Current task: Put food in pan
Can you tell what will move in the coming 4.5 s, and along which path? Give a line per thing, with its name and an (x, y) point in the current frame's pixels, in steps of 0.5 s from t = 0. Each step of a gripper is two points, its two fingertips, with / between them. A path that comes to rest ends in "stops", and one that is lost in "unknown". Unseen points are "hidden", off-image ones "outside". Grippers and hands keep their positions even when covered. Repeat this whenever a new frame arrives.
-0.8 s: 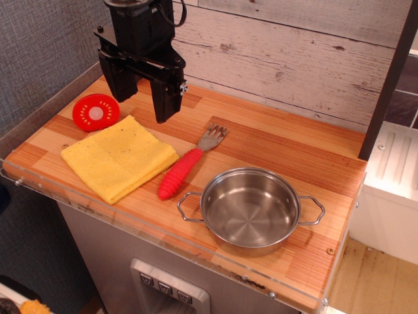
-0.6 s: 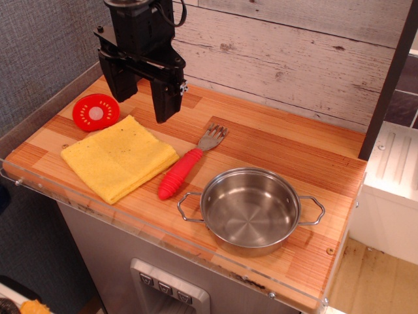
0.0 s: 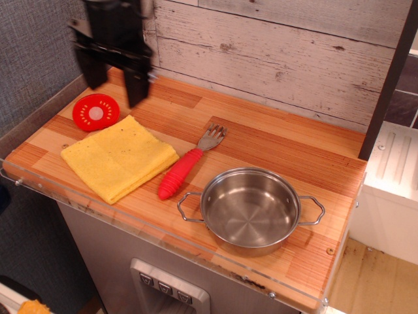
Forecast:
red tomato half: (96, 113) (96, 112) (94, 112) (95, 106) (114, 71) (167, 102) (215, 158) (246, 199) (233, 205) (229, 205)
black gripper: (98, 85)/(137, 104) (69, 88)/(104, 100) (75, 99)/(104, 108) (81, 102)/(105, 110) (99, 65)/(127, 75) (151, 94)/(182, 107) (201, 148)/(231, 165) (230, 182)/(261, 201) (206, 151)/(250, 175) (152, 112)/(200, 134)

